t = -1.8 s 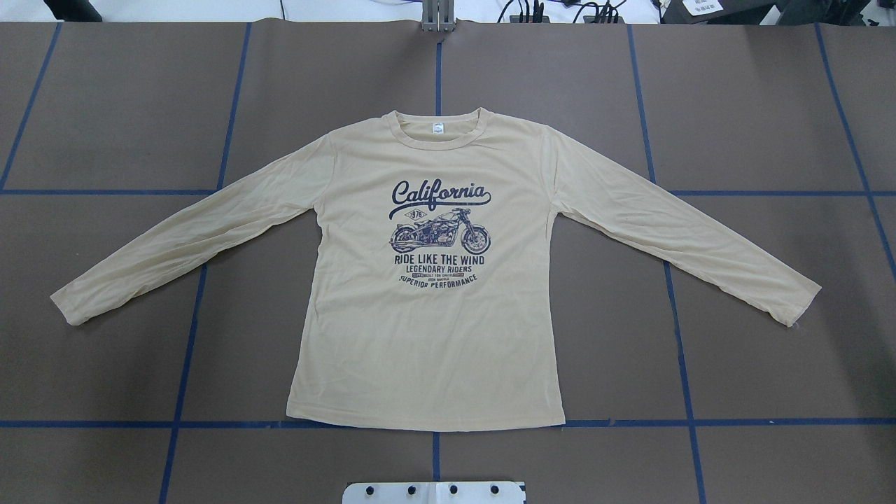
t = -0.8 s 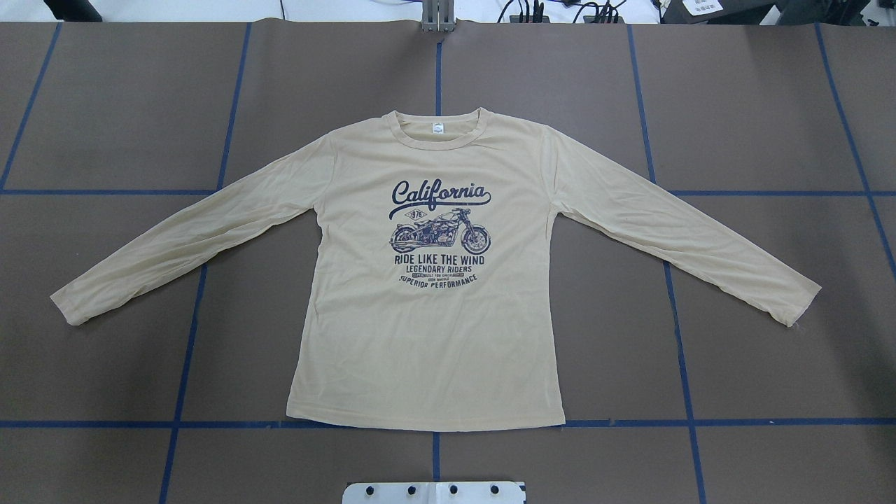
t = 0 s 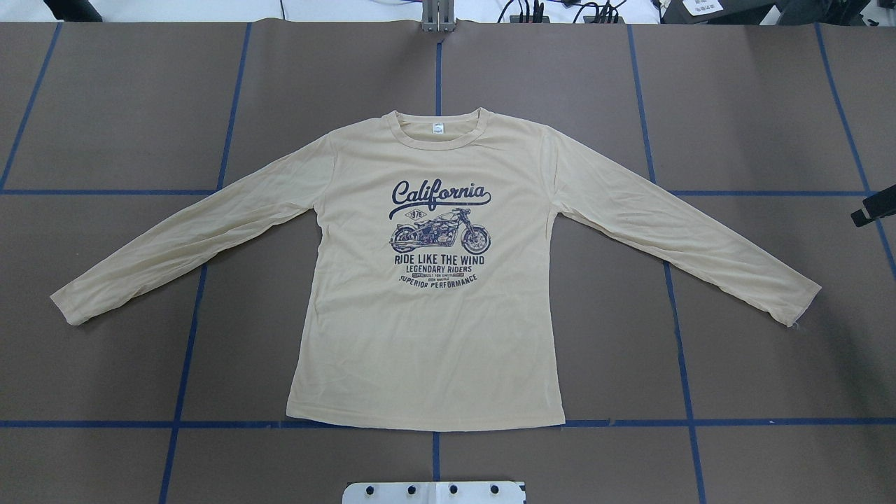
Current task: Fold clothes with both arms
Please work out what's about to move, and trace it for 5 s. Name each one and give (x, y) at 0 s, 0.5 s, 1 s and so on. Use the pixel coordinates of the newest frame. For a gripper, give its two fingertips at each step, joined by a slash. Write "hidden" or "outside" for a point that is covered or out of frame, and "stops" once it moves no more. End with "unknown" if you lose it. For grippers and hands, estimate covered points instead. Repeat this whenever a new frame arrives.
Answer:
robot's right gripper: (857, 220)/outside (814, 257)/(857, 240) (790, 275)/(834, 259) (783, 272)/(826, 257) (783, 281)/(824, 267) (782, 288)/(821, 275) (785, 291)/(818, 281) (786, 292)/(815, 283) (787, 293)/(814, 285) (788, 290)/(802, 285) (790, 287)/(795, 285)

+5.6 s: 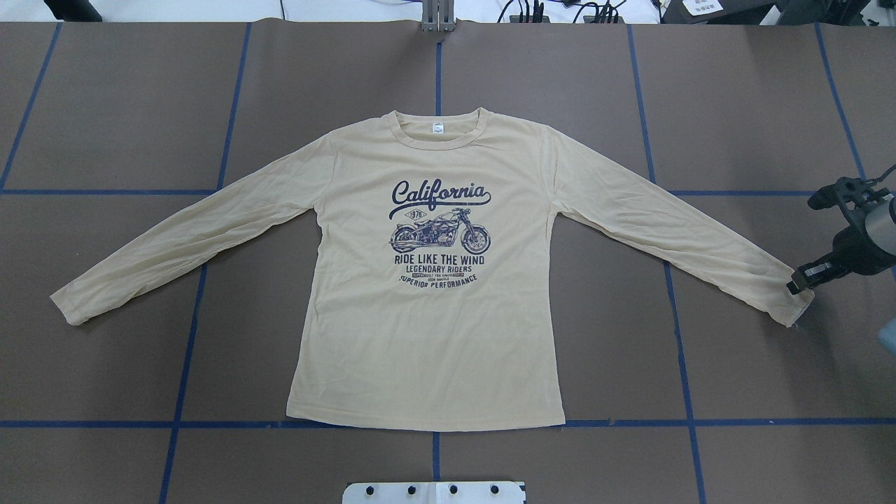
cream long-sleeve shirt: (435, 262) (435, 262) (435, 262) (435, 262) (435, 262) (430, 260) (423, 260) (413, 260) (406, 260) stops
robot's right gripper: (790, 289)/(802, 285) (789, 289)/(808, 283) (793, 290)/(808, 285) (801, 291)/(811, 288) (807, 279)/(807, 279) (776, 209)/(776, 209) (668, 136)/(668, 136) (550, 78)/(551, 79) (433, 52)/(433, 52) (397, 98)/(398, 98) (369, 110)/(370, 111)

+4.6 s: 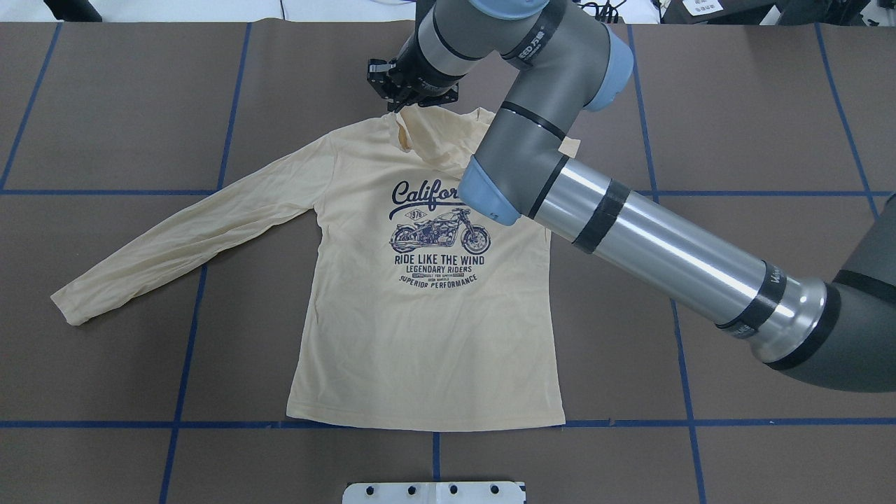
robot's left gripper: outside outside outside outside outside outside (14, 247)/(64, 235) (38, 278)/(88, 267) (45, 291)/(92, 283) (45, 302)/(88, 297) (46, 306)/(80, 302)
robot's right gripper: (391, 105)/(391, 105) (363, 111)/(364, 111) (320, 112)/(345, 116) (303, 104)/(358, 113) (328, 106)/(384, 118) (419, 139)/(475, 150) (502, 167)/(559, 171) (529, 168)/(586, 171) stops

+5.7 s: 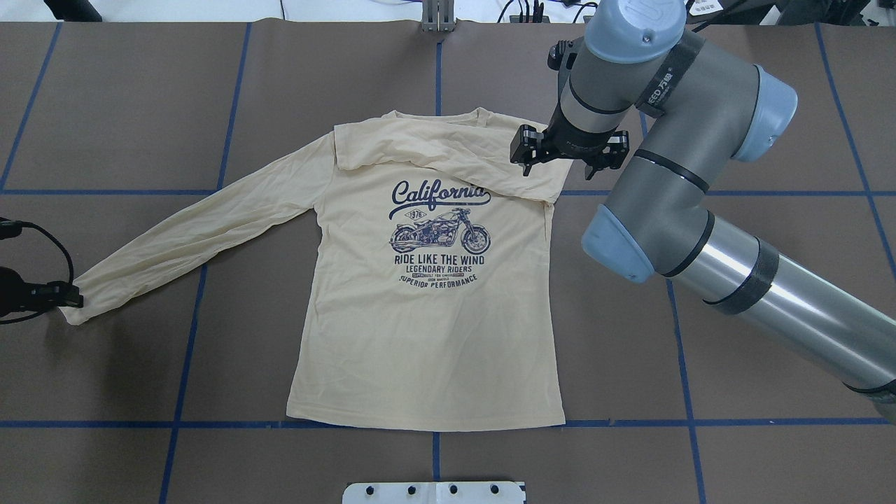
cream long-sleeve shirt: (400, 266) (400, 266) (400, 266) (399, 266) (400, 266) (403, 265) (411, 264) (418, 262) (423, 263) stops
robot's left gripper: (47, 306)/(80, 302) (46, 307)/(80, 303) (54, 306)/(76, 304) (65, 303)/(70, 303) (72, 298)/(73, 298) (88, 284)/(90, 283) (140, 201)/(141, 201) (213, 145)/(215, 144) (293, 97)/(295, 96) (368, 83)/(370, 82) (403, 82)/(404, 80)
robot's right gripper: (527, 172)/(584, 175) (526, 175)/(583, 178) (526, 178)/(583, 180) (528, 182)/(584, 184) (530, 183)/(586, 185) (561, 187)/(618, 189) (618, 212)/(675, 209) (659, 235)/(716, 229) (671, 243)/(728, 236) stops

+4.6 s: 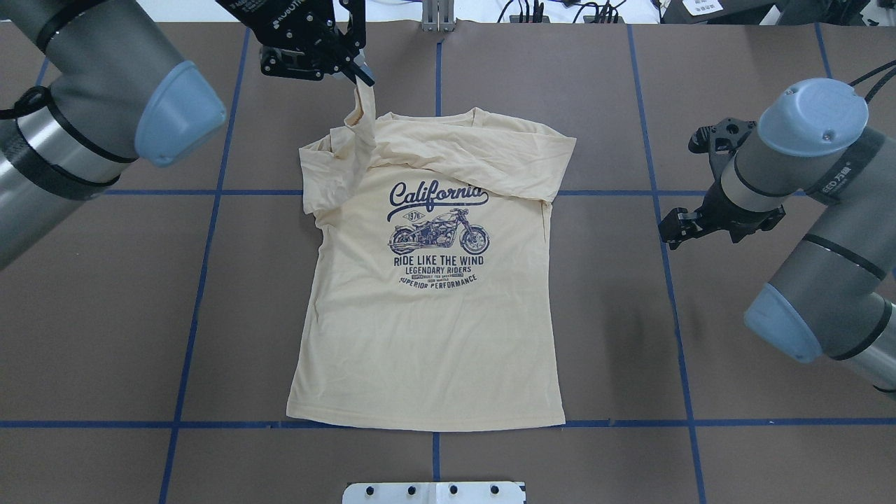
robot's left gripper: (378, 85)/(380, 83) (411, 84)/(412, 83) (451, 119)/(452, 119) (487, 155)/(489, 154) (505, 174)/(510, 172) (505, 177)/(543, 159) (470, 191)/(515, 169) (390, 218)/(437, 194) (338, 240)/(388, 215) (331, 247)/(383, 221) (334, 248)/(386, 222)
robot's right gripper: (672, 244)/(729, 237) (672, 244)/(729, 238) (670, 244)/(727, 238) (669, 244)/(726, 238) (669, 244)/(725, 238) (667, 243)/(724, 237) (644, 233)/(698, 230) (578, 267)/(630, 273) (531, 328)/(584, 338) (520, 380)/(572, 386) (531, 389)/(582, 394)

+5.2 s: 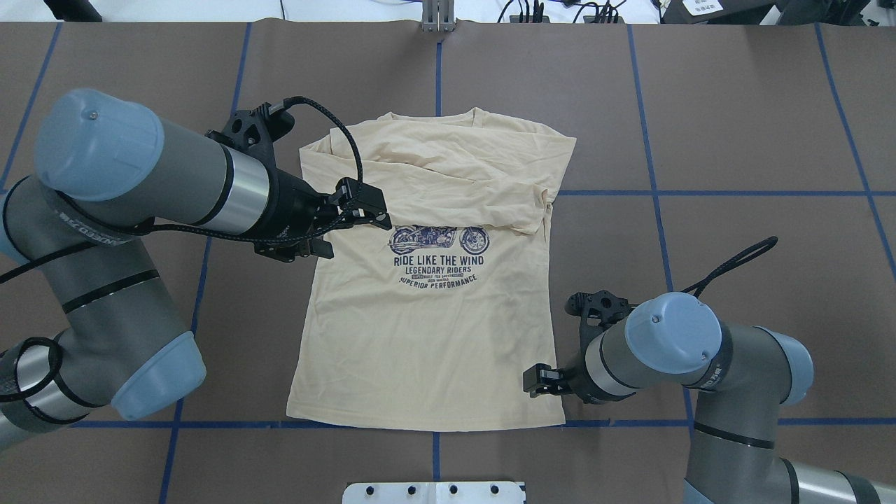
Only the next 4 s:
robot's left gripper: (334, 248)/(387, 222) (334, 248)/(387, 222) (332, 247)/(385, 221) (331, 246)/(384, 220) (330, 246)/(383, 220) (330, 246)/(382, 220) (316, 263)/(368, 238) (294, 357)/(347, 335) (279, 404)/(327, 383)
robot's right gripper: (533, 390)/(582, 395) (535, 397)/(578, 401) (535, 409)/(571, 412) (537, 415)/(568, 417) (548, 414)/(560, 415) (553, 411)/(556, 411) (552, 406)/(553, 406) (551, 395)/(552, 395) (546, 394)/(547, 394)

